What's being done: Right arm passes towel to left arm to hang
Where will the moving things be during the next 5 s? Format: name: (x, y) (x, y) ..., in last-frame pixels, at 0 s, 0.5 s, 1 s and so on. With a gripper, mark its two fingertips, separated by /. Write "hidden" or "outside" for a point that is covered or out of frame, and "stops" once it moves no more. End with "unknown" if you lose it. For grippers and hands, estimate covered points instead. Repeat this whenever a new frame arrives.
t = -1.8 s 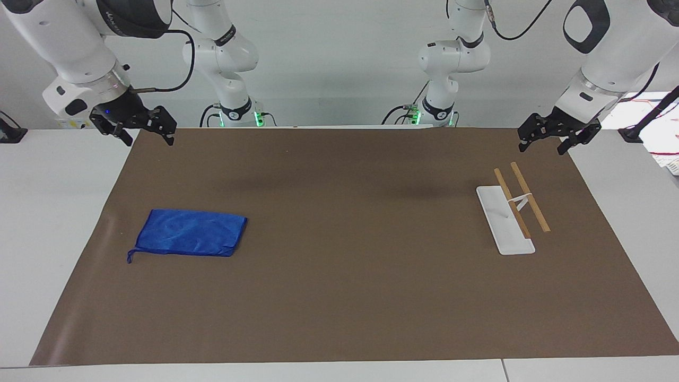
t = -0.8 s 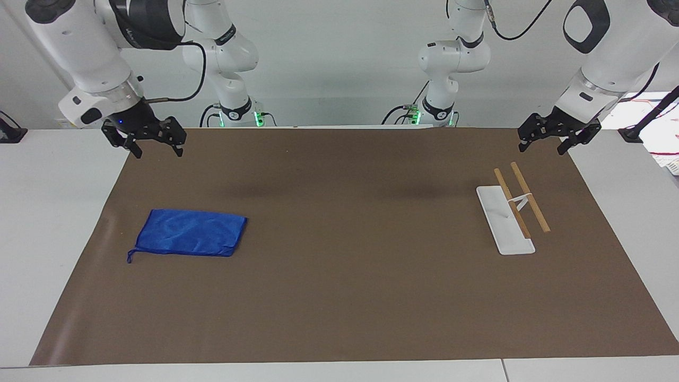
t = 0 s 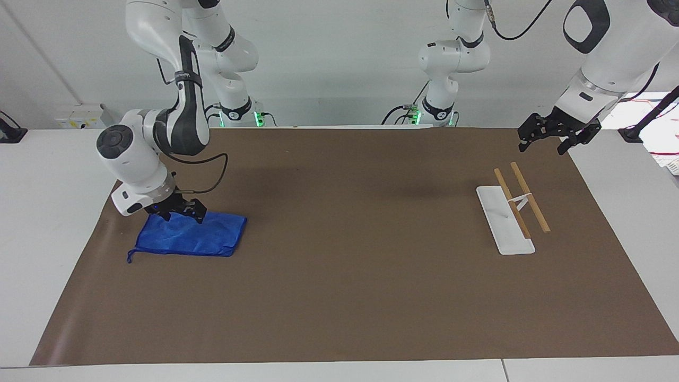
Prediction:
blue towel: (190, 232) (190, 233) (192, 233) (203, 231) (239, 217) (298, 191) (356, 172) (395, 167) (403, 166) stops
robot's left gripper: (524, 149)/(559, 151) (524, 149)/(559, 151) (524, 149)/(559, 151) (524, 149)/(559, 151) (524, 149)/(559, 151) (523, 148)/(559, 150) (483, 163)/(512, 160) (429, 183)/(445, 172) (425, 179)/(436, 162) (424, 177)/(428, 169) (427, 175)/(427, 174)
robot's right gripper: (170, 219)/(200, 221) (173, 226)/(199, 230) (186, 229)/(195, 231) (194, 224)/(195, 224) (230, 207)/(231, 207) (294, 175)/(295, 176) (356, 161)/(357, 162) (399, 154)/(400, 154) stops

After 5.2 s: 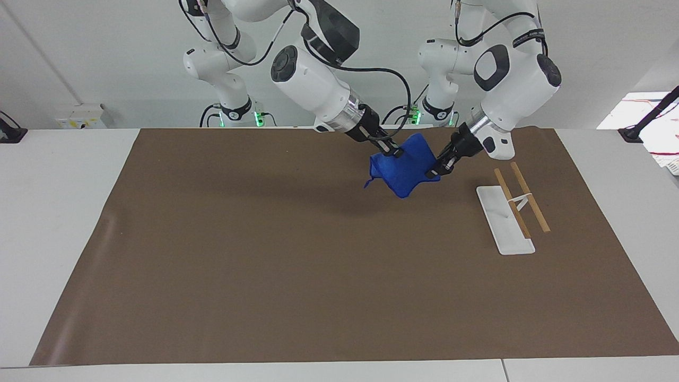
blue towel: (404, 167) (441, 193) (466, 203) (494, 210) (519, 206) (534, 202) (536, 202) (520, 211) stops
robot's left gripper: (429, 176)/(429, 175) (446, 180)/(446, 179) (488, 188)/(488, 188) (517, 196)/(518, 195) (555, 192)/(556, 192) (586, 187)/(586, 186) (586, 189)/(586, 189) (581, 192)/(581, 184) (581, 187)/(583, 172) (558, 188)/(576, 177) (534, 179)/(562, 172)
robot's right gripper: (399, 154)/(400, 155) (371, 158)/(387, 168) (269, 175)/(302, 180) (170, 145)/(206, 147) (153, 130)/(192, 131) (140, 133)/(178, 135) (139, 133)/(177, 134) (134, 133)/(172, 134) stops

